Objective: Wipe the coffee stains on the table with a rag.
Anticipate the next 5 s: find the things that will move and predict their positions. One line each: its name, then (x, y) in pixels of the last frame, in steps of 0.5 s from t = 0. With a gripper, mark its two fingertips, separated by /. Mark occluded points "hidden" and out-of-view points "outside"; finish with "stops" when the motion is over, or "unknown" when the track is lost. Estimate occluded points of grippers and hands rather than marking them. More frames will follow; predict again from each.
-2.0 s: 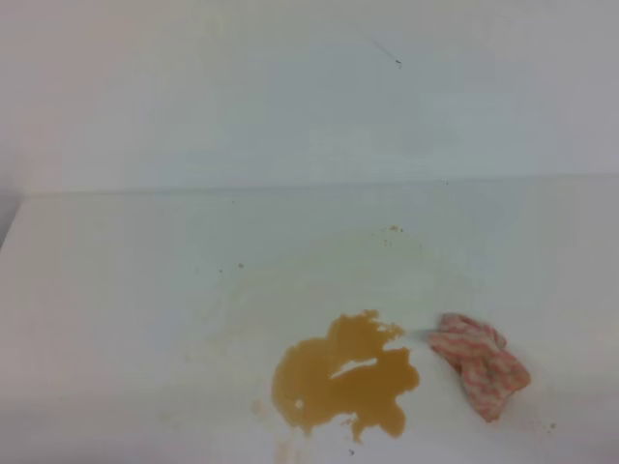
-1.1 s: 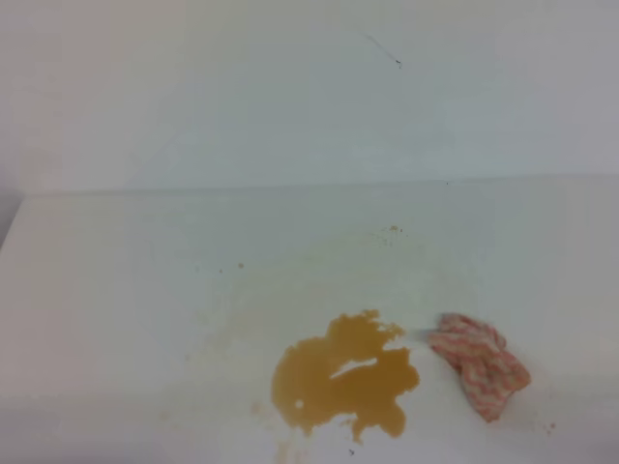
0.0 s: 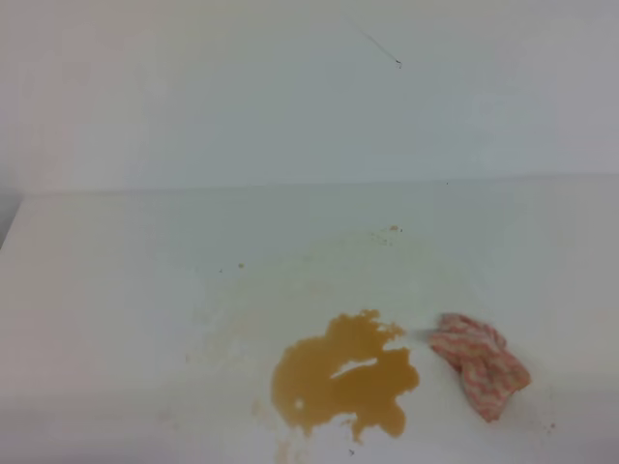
pink and white striped rag: (480, 363) (480, 363) (480, 363) (480, 363) (480, 363) (480, 363) (480, 363) (480, 363) (480, 363) (475, 366) (466, 371)
robot's right gripper: outside outside outside outside outside outside outside (616, 281)/(616, 280) (519, 279)/(542, 262) (468, 319)/(525, 287) (460, 356)/(507, 334)

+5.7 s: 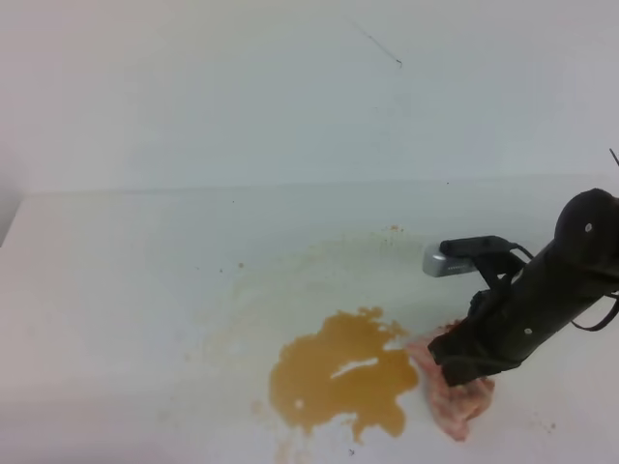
pink and white striped rag: (453, 379) (415, 393) (355, 397) (325, 394) (319, 397) (319, 399) (309, 408) (305, 413) (306, 409) (334, 374) (386, 331)
robot's right gripper: (459, 371)/(461, 371) (400, 396)/(402, 395) (317, 385)/(319, 384) (294, 388)/(332, 360) (310, 390)/(355, 354) (302, 390)/(329, 371) (269, 396)/(277, 388) (255, 422)/(290, 376) (277, 418)/(297, 386) (313, 372)/(314, 371) (384, 313)/(385, 312)

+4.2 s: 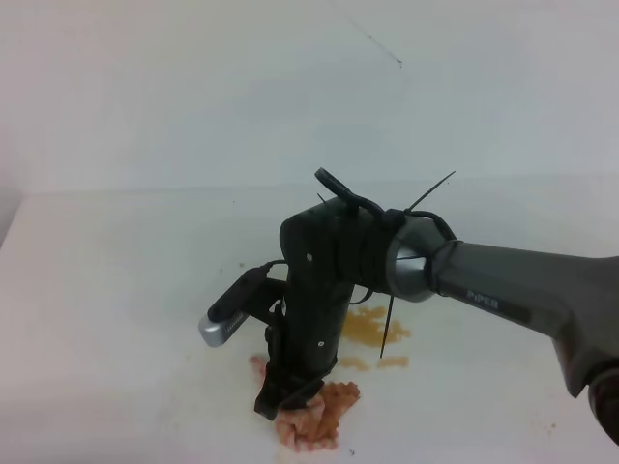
pink and white striped rag: (307, 407) (353, 352) (407, 317) (301, 385) (278, 366) (364, 310) (392, 260) (397, 252) (387, 298) (382, 321) (382, 321)
robot's right gripper: (289, 404)/(294, 394) (343, 343)/(343, 343) (384, 311)/(385, 311) (290, 372)/(290, 371) (263, 373)/(263, 373) (353, 302)/(353, 301) (404, 253)/(404, 253) (398, 231)/(399, 230) (371, 260)/(407, 237) (439, 185)/(447, 176) outside

